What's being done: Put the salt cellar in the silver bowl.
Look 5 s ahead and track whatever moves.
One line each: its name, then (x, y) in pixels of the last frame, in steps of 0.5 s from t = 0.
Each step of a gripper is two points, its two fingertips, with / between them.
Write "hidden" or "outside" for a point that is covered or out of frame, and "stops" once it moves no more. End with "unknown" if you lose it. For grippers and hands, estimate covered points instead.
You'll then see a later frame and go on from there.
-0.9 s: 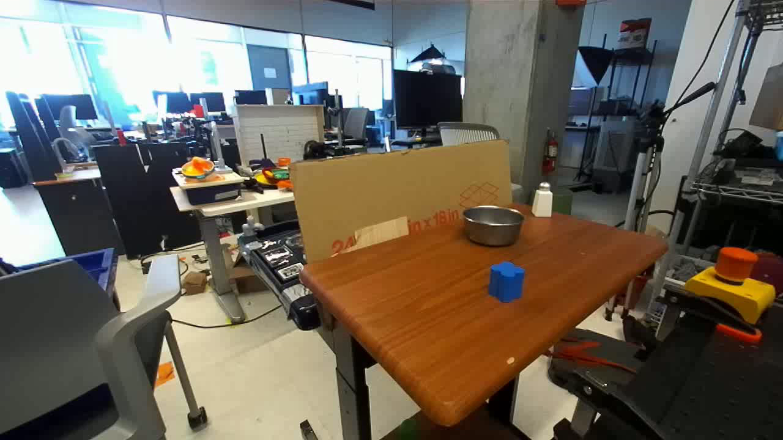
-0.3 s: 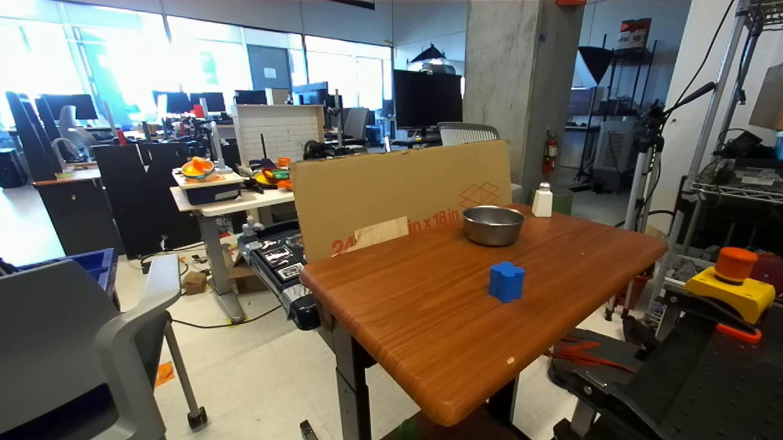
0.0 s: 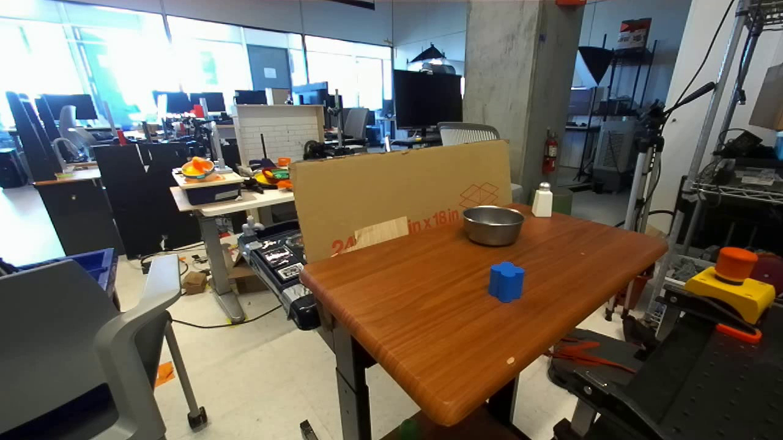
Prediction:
white salt cellar: (542, 202) (542, 202) (542, 202) (542, 202) (542, 202) (542, 202) (542, 202) (539, 197) (534, 190) (530, 183) (521, 186)
gripper: outside outside (659, 30)/(626, 19) (608, 94)/(572, 91) (583, 127)/(547, 126) (568, 156)/(533, 157) (566, 176)/(531, 179) (568, 188)/(532, 194) (556, 199)/(539, 202) (540, 184)/(527, 186) (515, 150)/(502, 151)

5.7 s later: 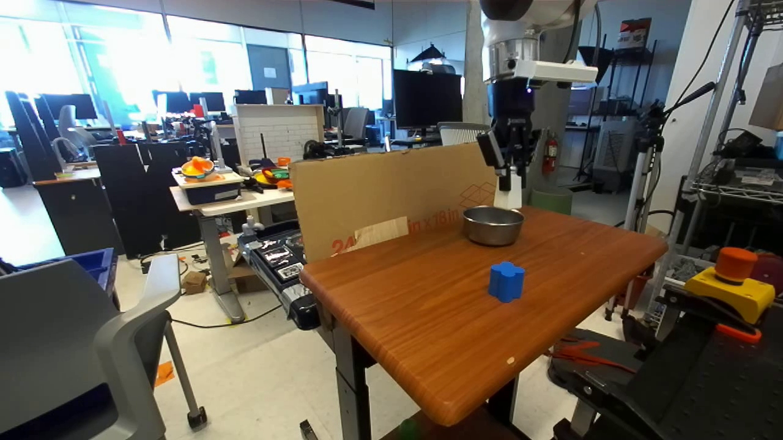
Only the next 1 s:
white salt cellar: (509, 191) (506, 205) (499, 215)
gripper: (520, 188)/(507, 191) (517, 202)/(504, 206) (508, 212)/(495, 216)

